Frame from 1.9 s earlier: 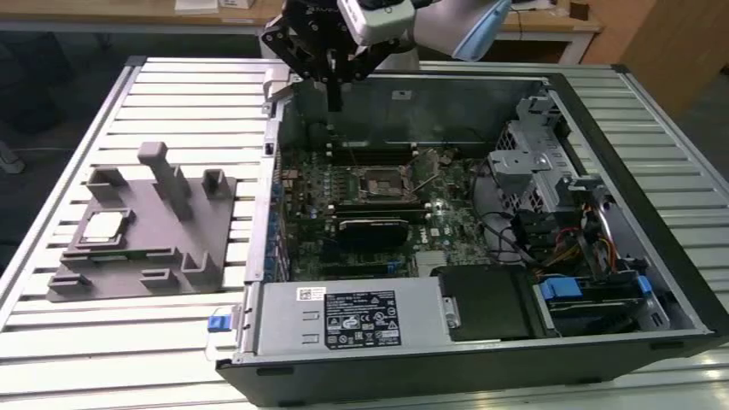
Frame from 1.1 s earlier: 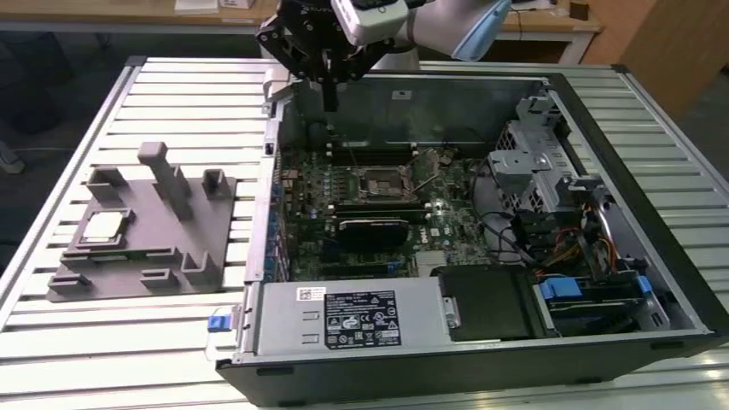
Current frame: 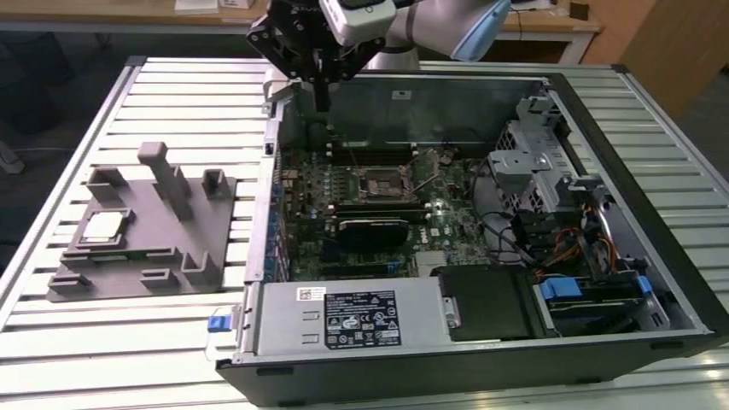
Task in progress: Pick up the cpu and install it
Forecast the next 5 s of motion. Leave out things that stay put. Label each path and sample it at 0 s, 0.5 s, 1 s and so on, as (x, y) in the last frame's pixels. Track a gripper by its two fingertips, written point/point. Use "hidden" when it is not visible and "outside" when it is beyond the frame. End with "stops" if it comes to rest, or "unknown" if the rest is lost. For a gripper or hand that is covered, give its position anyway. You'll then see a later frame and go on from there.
gripper: (324, 117)/(324, 117) (321, 117)/(320, 117) (314, 117)/(314, 117) (308, 117)/(308, 117) (303, 117)/(302, 117) (298, 117)/(298, 117) (293, 117)/(293, 117) (288, 117)/(287, 117) (283, 118)/(282, 118) (279, 118)/(279, 118) (275, 118)/(275, 118)

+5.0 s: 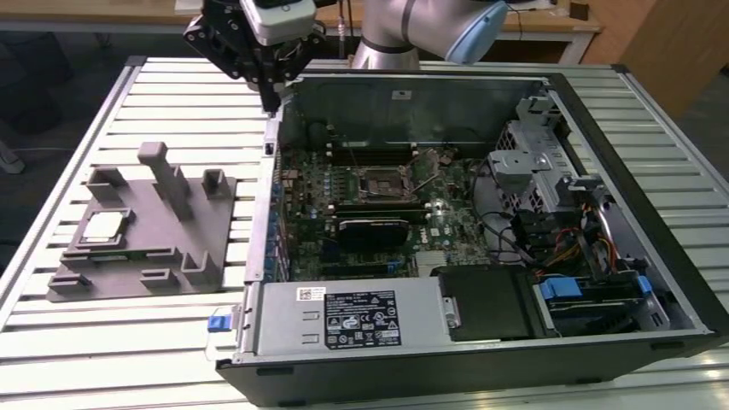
gripper: (275, 118)/(275, 118) (271, 118)/(271, 118) (266, 118)/(266, 118) (262, 118)/(261, 118) (257, 118)/(257, 118) (253, 118)/(252, 118) (248, 118)/(247, 118) (243, 119)/(243, 119) (239, 119)/(239, 119) (235, 119)/(234, 119) (231, 119)/(230, 119)

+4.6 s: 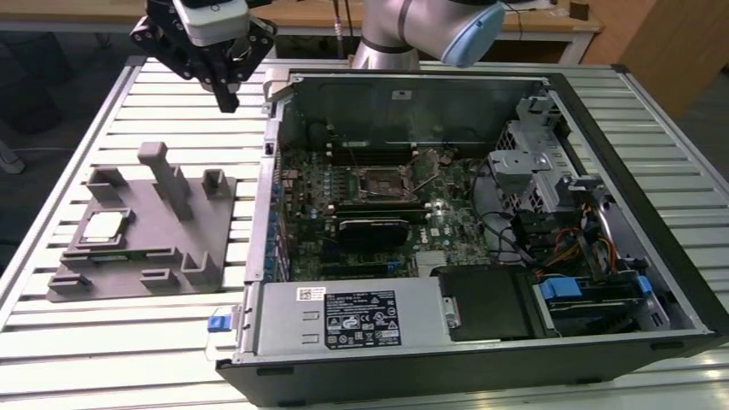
gripper: (234, 119)/(234, 119) (230, 119)/(229, 119) (225, 119)/(224, 119) (220, 119)/(220, 119) (215, 119)/(215, 119) (211, 120)/(210, 120) (206, 120)/(206, 120) (202, 120)/(201, 120) (197, 120)/(196, 120) (190, 121)/(189, 121) (181, 121)/(181, 121)

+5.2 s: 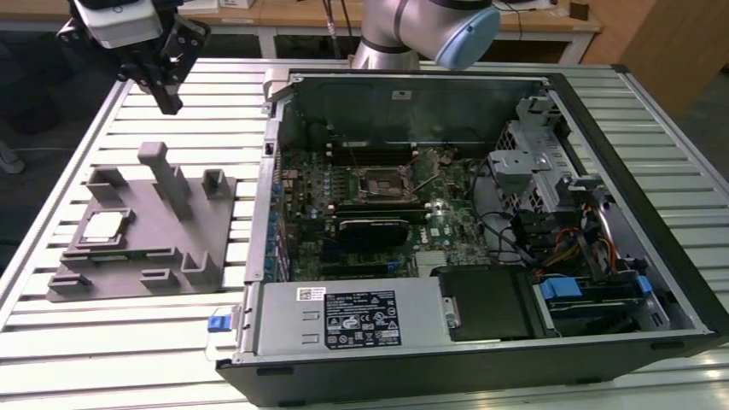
gripper: (178, 121)/(177, 121) (172, 121)/(171, 121) (168, 122)/(167, 122) (163, 122)/(163, 122) (158, 122)/(158, 122) (153, 123)/(152, 123) (145, 123)/(144, 123) (134, 123)/(134, 123) (124, 124)/(124, 124) (114, 124)/(113, 124) (107, 125)/(107, 125)

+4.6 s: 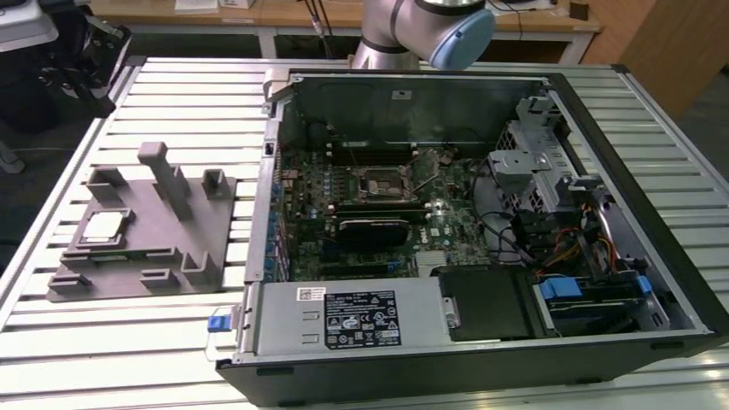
gripper: (112, 125)/(112, 125) (106, 125)/(105, 125) (92, 126)/(91, 126) (78, 127)/(78, 127) (68, 128)/(67, 128) (58, 128)/(57, 128) (49, 129)/(48, 129) (42, 130)/(41, 130) (37, 130)/(36, 130) stops

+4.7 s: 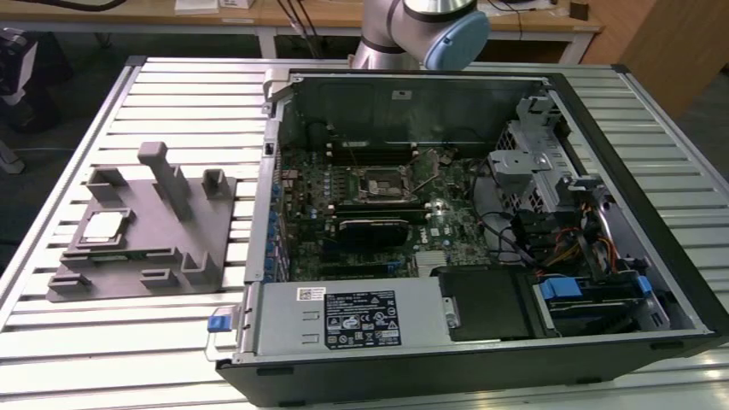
gripper: (35, 132)/(35, 132) (37, 135)/(36, 135) (39, 138)/(38, 138) (41, 143)/(40, 143) (45, 148)/(44, 148) (59, 153)/(38, 153) (70, 158)/(34, 158) (79, 161)/(28, 162) (84, 166)/(26, 166) (88, 170)/(30, 172) (92, 175)/(35, 177)

